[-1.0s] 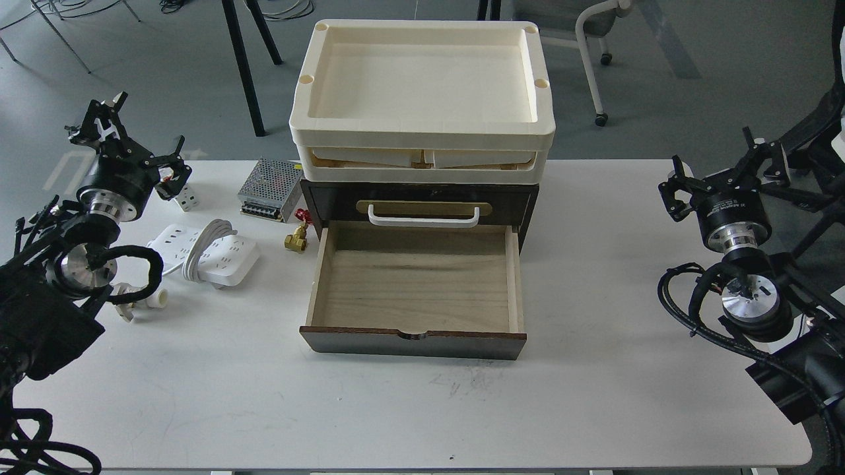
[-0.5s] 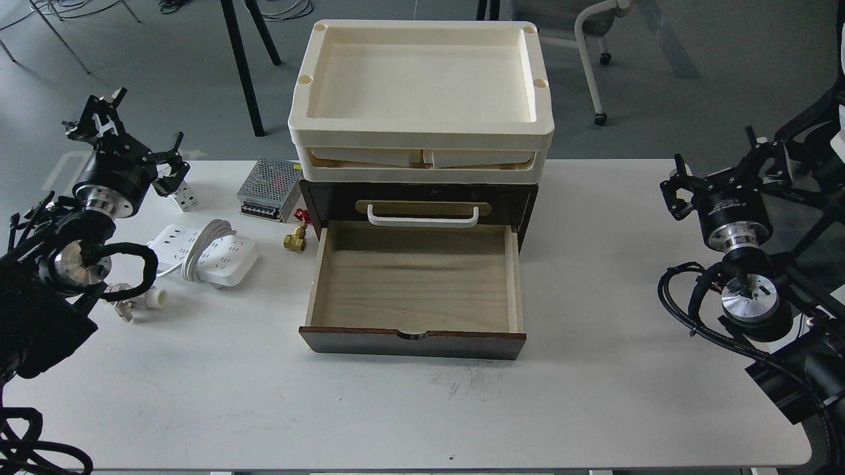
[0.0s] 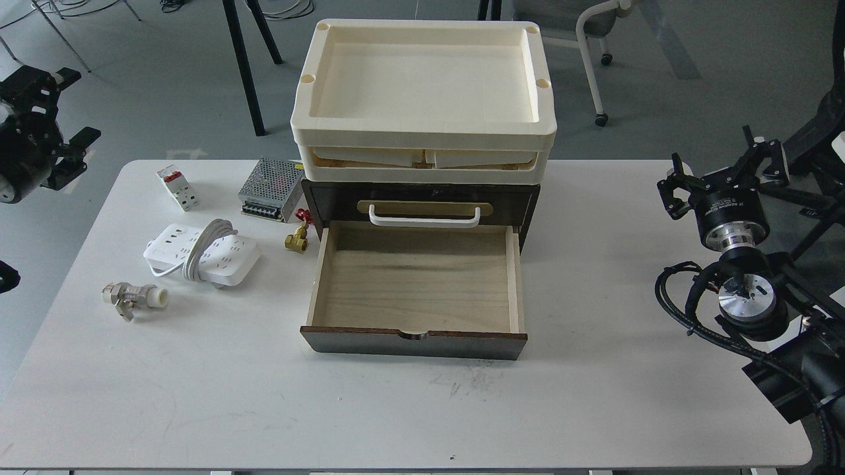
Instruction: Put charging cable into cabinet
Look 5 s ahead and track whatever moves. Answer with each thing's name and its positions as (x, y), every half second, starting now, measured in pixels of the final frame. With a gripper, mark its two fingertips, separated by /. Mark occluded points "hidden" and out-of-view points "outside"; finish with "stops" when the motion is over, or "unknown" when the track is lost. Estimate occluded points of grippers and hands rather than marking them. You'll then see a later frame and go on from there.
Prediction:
white power strip with coiled cable: (203, 255) (203, 255) (203, 255) (203, 255) (205, 253) (160, 205) (76, 68) (261, 41) (506, 258) (441, 295) (427, 280)
robot's left gripper: (87, 81)/(102, 135) (167, 168)/(122, 157) (213, 225)/(179, 209) (227, 236)/(199, 224) (210, 239)/(207, 238) (160, 201)/(157, 200) (44, 38)/(40, 38) outside (512, 219)/(511, 214) (443, 281)/(442, 277) (428, 263)/(426, 259)

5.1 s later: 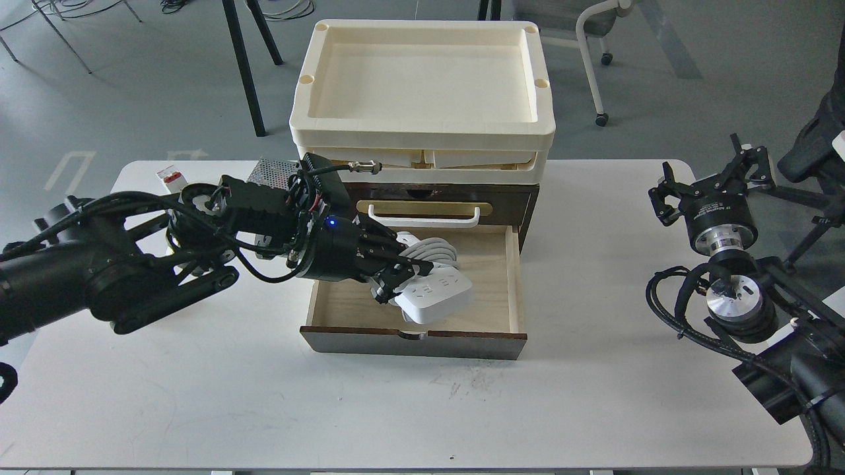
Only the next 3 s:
white power strip with coiled cable: (425, 278) (403, 274) (392, 291) stops
robot's left gripper: (429, 265)/(426, 261) (410, 260)/(406, 254) (406, 274)/(384, 249) (459, 182)/(432, 163) outside outside/(135, 45) unknown

